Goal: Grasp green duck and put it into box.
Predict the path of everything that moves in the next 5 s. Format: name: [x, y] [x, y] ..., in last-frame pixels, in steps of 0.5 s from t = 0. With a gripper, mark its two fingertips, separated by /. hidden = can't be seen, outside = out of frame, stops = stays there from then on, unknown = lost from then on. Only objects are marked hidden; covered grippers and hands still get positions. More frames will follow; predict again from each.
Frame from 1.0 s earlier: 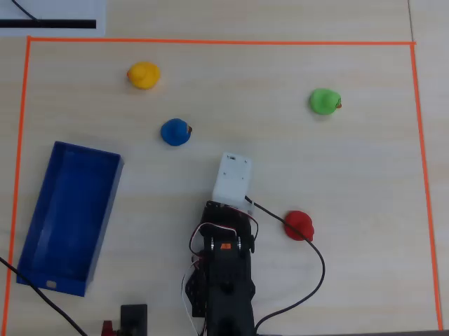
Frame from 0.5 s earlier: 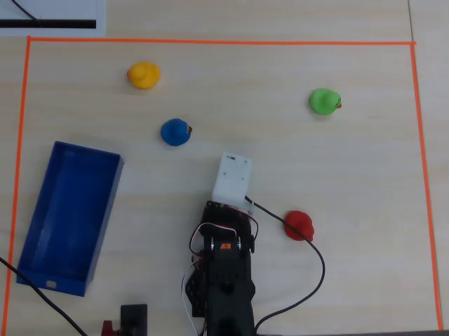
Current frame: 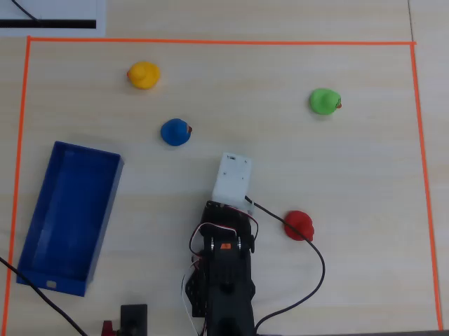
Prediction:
robot gripper: [223, 207]/[231, 209] [223, 207]/[231, 209] [223, 207]/[231, 209] [223, 207]/[231, 209] [223, 207]/[231, 209] [226, 203]/[234, 205] [266, 139]/[286, 151] [319, 66]/[350, 92] [322, 75]/[349, 101] [312, 89]/[338, 111] [312, 84]/[333, 105]

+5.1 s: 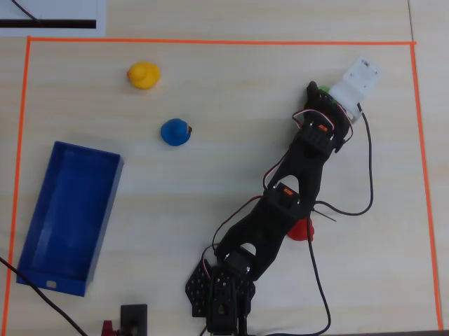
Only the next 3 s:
green duck: [323, 99] hidden hidden hidden [84, 231] stops
robot gripper: [312, 82]/[332, 103] [303, 69]/[316, 90] [72, 190]/[90, 177] [62, 230]/[76, 213] [103, 149]/[131, 145] [224, 133]/[232, 134] [224, 195]/[232, 197]

